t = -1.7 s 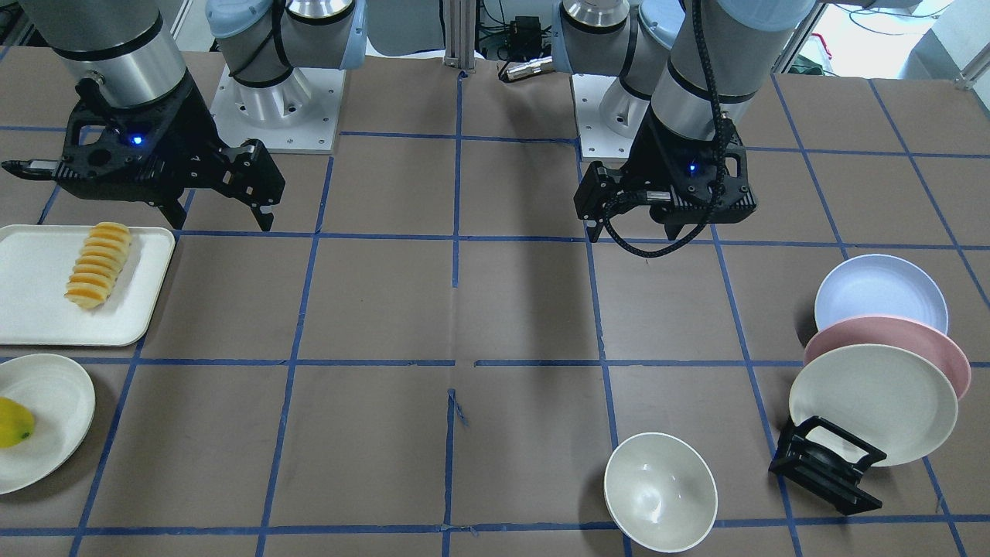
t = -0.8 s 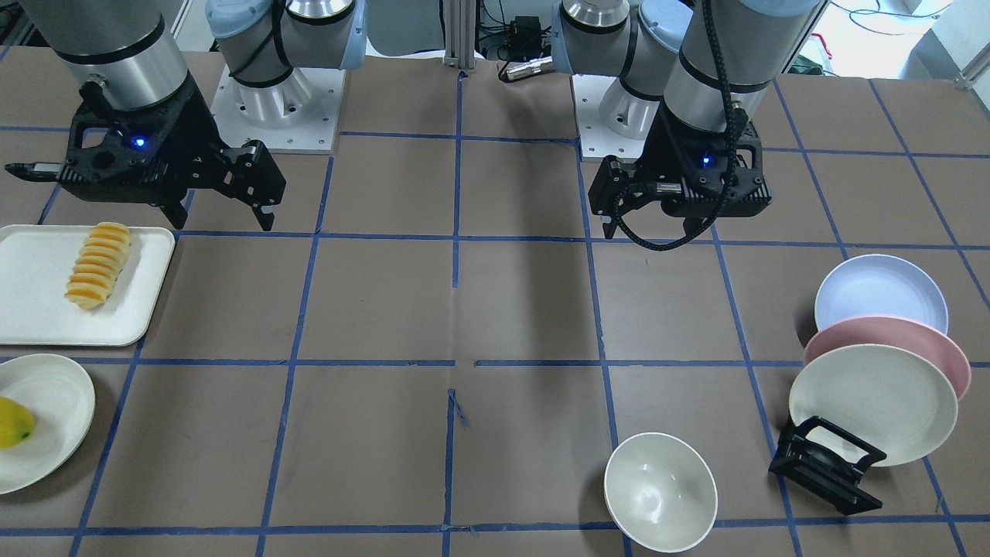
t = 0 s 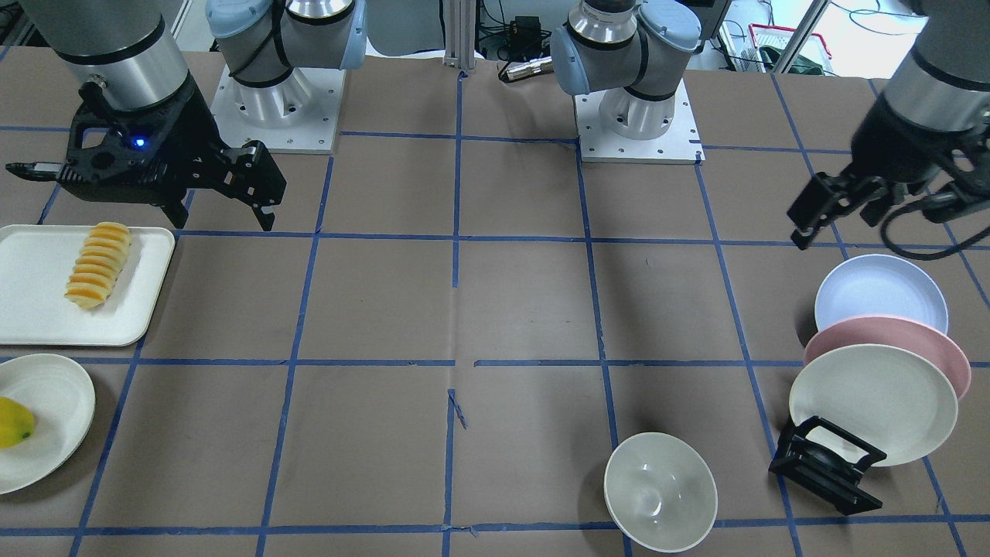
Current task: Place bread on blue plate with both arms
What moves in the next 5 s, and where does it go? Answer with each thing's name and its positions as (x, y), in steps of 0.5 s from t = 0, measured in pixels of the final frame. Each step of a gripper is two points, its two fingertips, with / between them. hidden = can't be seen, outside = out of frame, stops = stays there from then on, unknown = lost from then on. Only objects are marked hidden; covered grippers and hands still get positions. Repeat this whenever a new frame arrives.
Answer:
blue plate: (880, 303) (880, 303) (880, 303) (880, 303) (882, 300) (903, 273) (923, 246) (923, 223) (845, 223) (637, 283) (524, 317)
robot's left gripper: (862, 223)/(798, 244) (974, 208)/(938, 243) (967, 238)/(942, 274) (933, 255)/(911, 287) (918, 266)/(909, 279) (920, 272)/(920, 272) (949, 240)/(949, 240) (985, 156)/(985, 156) (888, 175)/(888, 175) (689, 219)/(689, 219) (532, 272)/(532, 272)

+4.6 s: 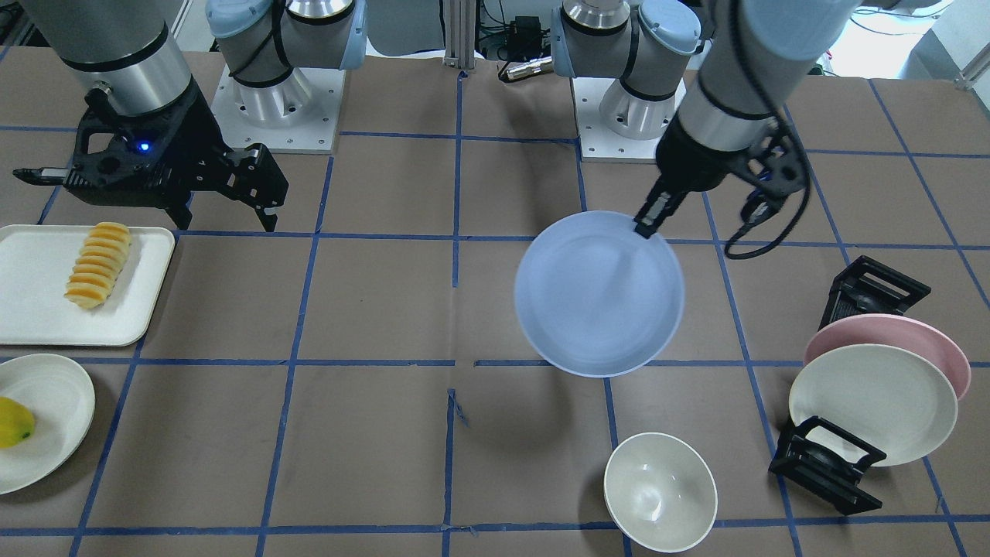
blue plate: (599, 294) (507, 323) (446, 343) stops
ridged bread loaf: (97, 265) (97, 265) (97, 265) (97, 265) (97, 265) (95, 264) (93, 263) (99, 264) (108, 259) (117, 251) (141, 250)
robot's left gripper: (652, 230)/(652, 230) (515, 279)/(515, 279) (491, 302)/(491, 302) (501, 300)/(484, 309) (559, 272)/(508, 294) (642, 190)/(574, 199) (691, 185)/(619, 190) (695, 181)/(623, 187) (700, 183)/(628, 189) stops
robot's right gripper: (270, 225)/(192, 223) (262, 227)/(184, 224) (235, 230)/(155, 226) (176, 244)/(104, 241) (132, 253)/(71, 246) (130, 268)/(77, 261) (128, 277)/(75, 272) (121, 272)/(66, 267) (116, 272)/(77, 268) (80, 261)/(71, 260) (149, 256)/(140, 257)

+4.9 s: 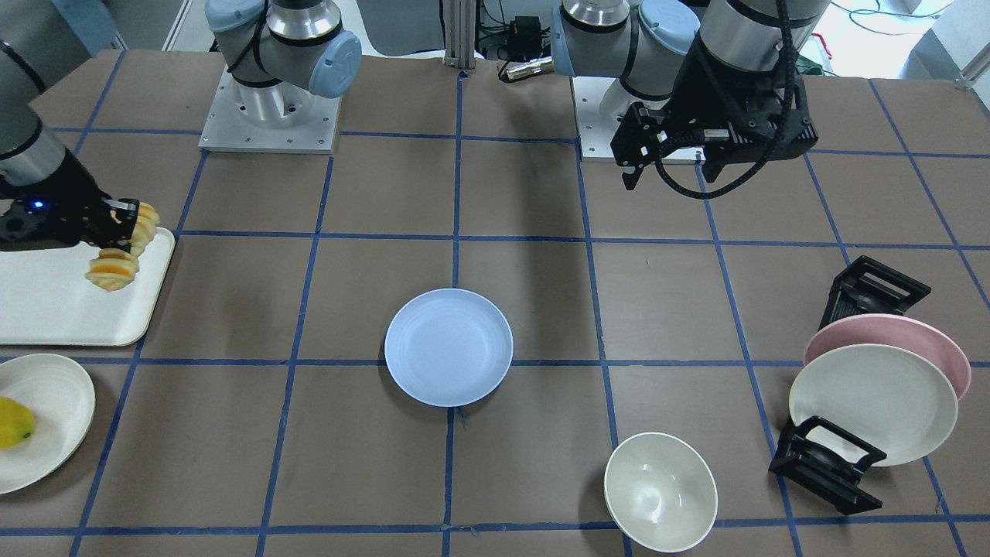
ridged bread loaf: (124, 246) (190, 260) (351, 296) (406, 316) (457, 335) (459, 342) stops
robot's right gripper: (124, 252)/(114, 253) (249, 270)/(242, 271) (373, 298)/(366, 299) (459, 329)/(453, 329) (464, 336)/(458, 337) (464, 337)/(446, 340) (462, 340)/(402, 349) (365, 303)/(295, 309) (306, 264)/(228, 266) (295, 240)/(217, 242) (292, 234)/(213, 239)

